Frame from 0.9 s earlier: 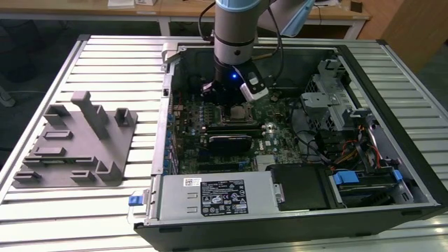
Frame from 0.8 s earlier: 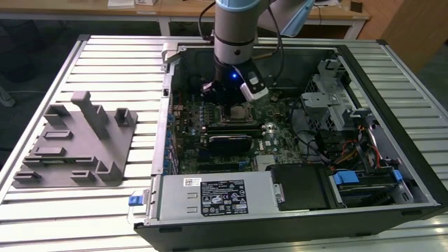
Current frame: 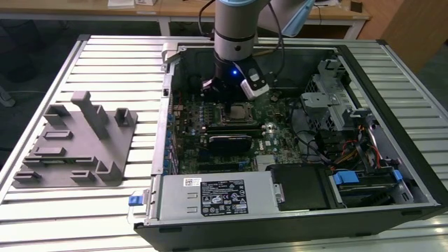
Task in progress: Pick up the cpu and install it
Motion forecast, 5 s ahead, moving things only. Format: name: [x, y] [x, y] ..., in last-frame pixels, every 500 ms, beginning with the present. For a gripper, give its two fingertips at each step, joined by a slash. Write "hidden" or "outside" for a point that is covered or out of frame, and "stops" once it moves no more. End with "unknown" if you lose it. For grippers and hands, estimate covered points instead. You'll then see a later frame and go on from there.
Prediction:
gripper: [228, 117]/[228, 117] [228, 115]/[228, 115] [228, 112]/[228, 112] [228, 112]/[228, 112] [231, 112]/[231, 112] [237, 112]/[237, 112] [239, 111]/[239, 111] [239, 109]/[239, 109] stops

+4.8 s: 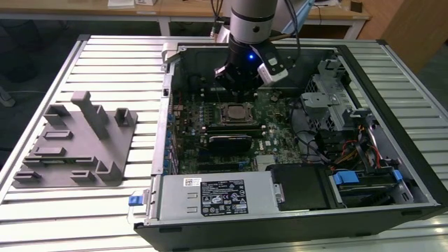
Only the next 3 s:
gripper: [239, 107]/[239, 107] [238, 108]/[238, 108] [236, 108]/[236, 108] [233, 108]/[233, 108] [230, 108]/[229, 108] [226, 108]/[225, 108] [222, 108]/[221, 108]

